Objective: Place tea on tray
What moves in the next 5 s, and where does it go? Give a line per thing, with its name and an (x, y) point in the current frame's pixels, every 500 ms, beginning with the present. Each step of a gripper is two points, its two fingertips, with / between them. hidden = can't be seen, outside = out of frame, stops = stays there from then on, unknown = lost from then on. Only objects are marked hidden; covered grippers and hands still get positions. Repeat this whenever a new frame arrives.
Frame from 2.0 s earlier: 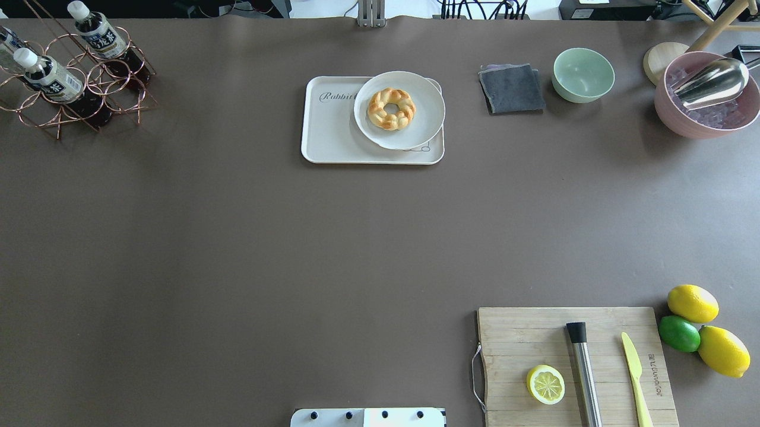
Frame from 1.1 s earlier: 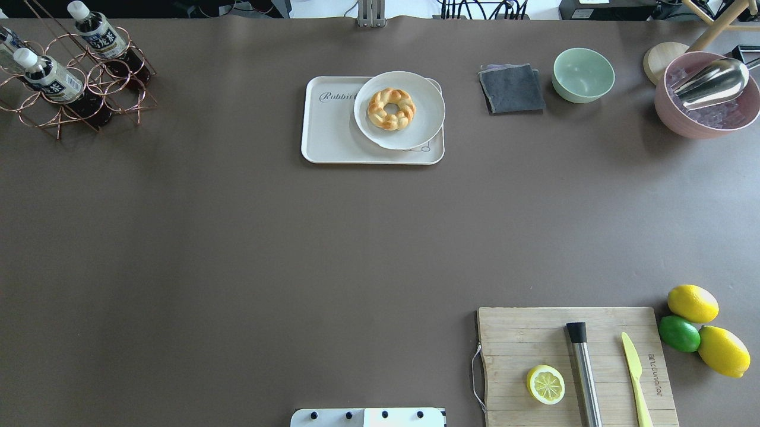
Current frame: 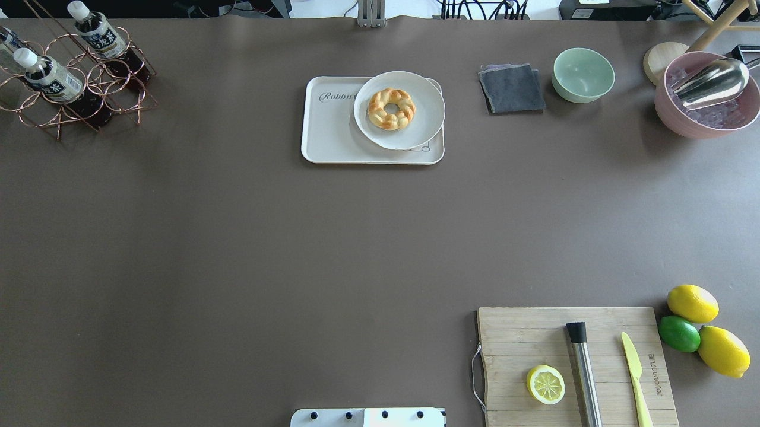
robot's left gripper: outside outside outside outside outside outside outside outside/(34, 55) outside/(32, 60) (1, 61)/(44, 63) (14, 60)/(47, 62)

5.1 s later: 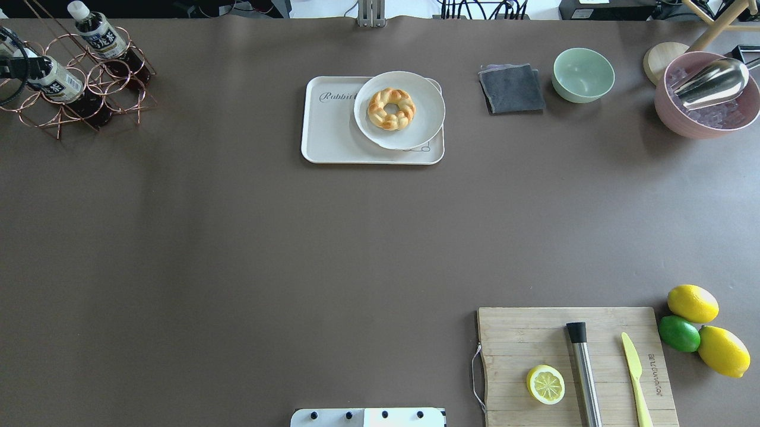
tea bottle with white cap: (66, 90) (67, 90) (67, 87) (56, 65) (46, 44) (90, 48) (210, 86) (296, 124) (343, 159) (371, 182) (372, 195)
robot's left gripper: (18, 60)/(46, 61) (21, 59)/(48, 61) (31, 55)/(47, 56) (12, 30)/(29, 30) outside outside (222, 55)/(243, 53) (289, 97)/(310, 95) (336, 133)/(356, 132) (347, 154)/(368, 154) (355, 174)/(376, 175)

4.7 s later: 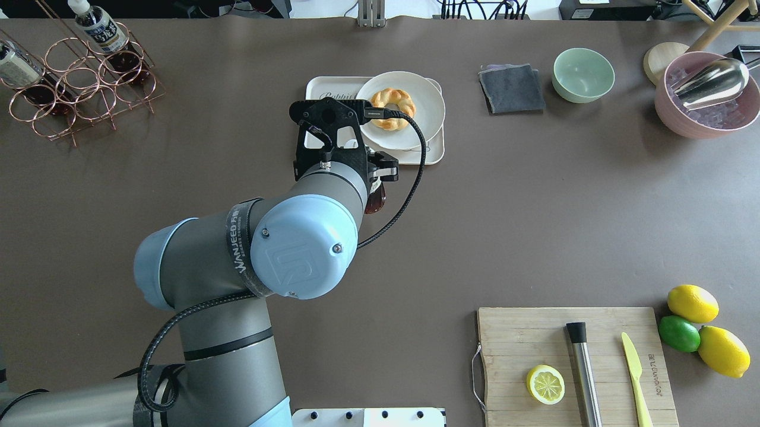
tea bottle with white cap: (372, 185) (372, 203) (372, 207) (373, 210) stops
robot's left gripper: (353, 165)/(373, 165) (356, 177)/(376, 178) (357, 184)/(377, 185) (356, 187)/(376, 188) (356, 191)/(376, 193) (355, 195)/(374, 196) (344, 195)/(386, 198) (342, 193)/(398, 197) (320, 154)/(377, 158) (237, 85)/(292, 89) (148, 55)/(199, 66)

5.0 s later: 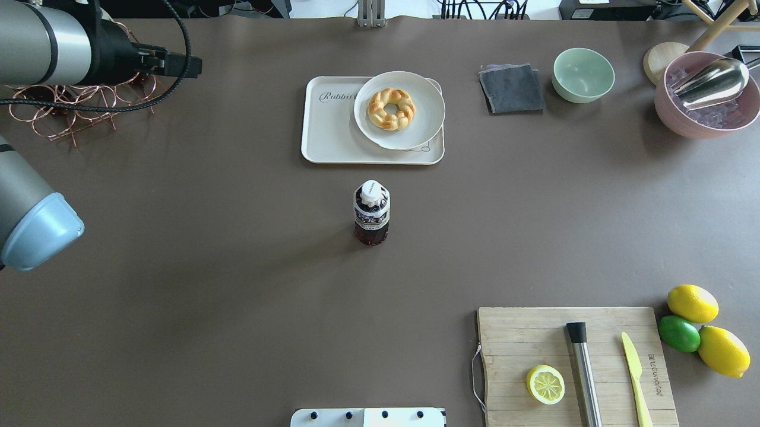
robot's left gripper: (149, 54)/(201, 66) (56, 76)/(103, 82) outside outside outside outside outside outside outside outside outside
robot's right gripper: outside outside outside (606, 107)/(658, 107) (496, 150)/(546, 147) (424, 161)/(480, 159) (389, 177)/(447, 173) (370, 180)/(426, 175) (352, 189)/(407, 185) (355, 191)/(398, 188) (362, 195)/(387, 193)

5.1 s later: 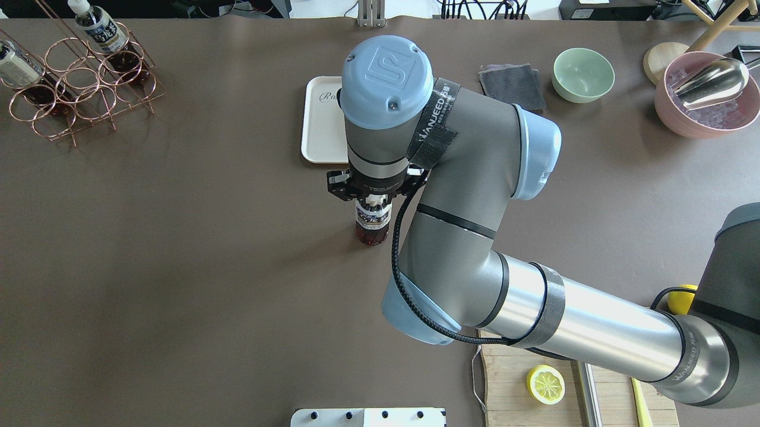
tea bottle with white cap: (373, 215) (374, 211) (372, 197) (370, 191) hidden hidden hidden hidden hidden hidden hidden
robot's right gripper: (364, 195)/(386, 193) (366, 189)/(385, 188) (363, 164)/(382, 163) (339, 98)/(359, 97) (324, 52)/(342, 52) (324, 46)/(341, 46) (312, 48)/(329, 47) (309, 57)/(326, 56) (306, 57)/(330, 56) (287, 47)/(337, 44) (342, 48)/(401, 44)

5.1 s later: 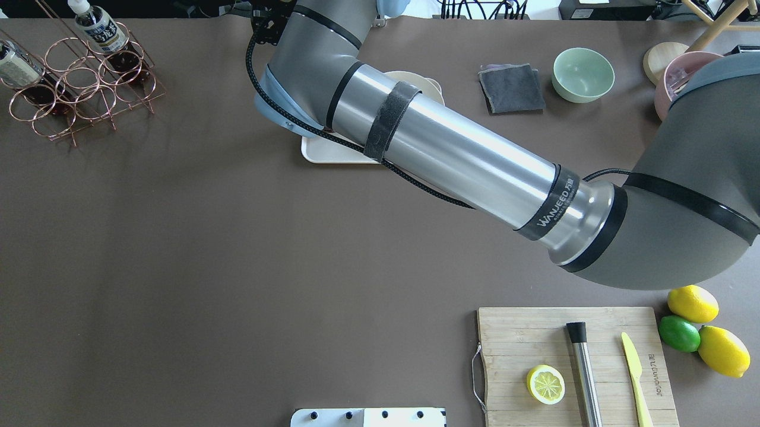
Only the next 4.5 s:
robot's right gripper: (376, 53)/(436, 46) (548, 71)/(605, 49) (709, 91)/outside outside outside outside outside stops

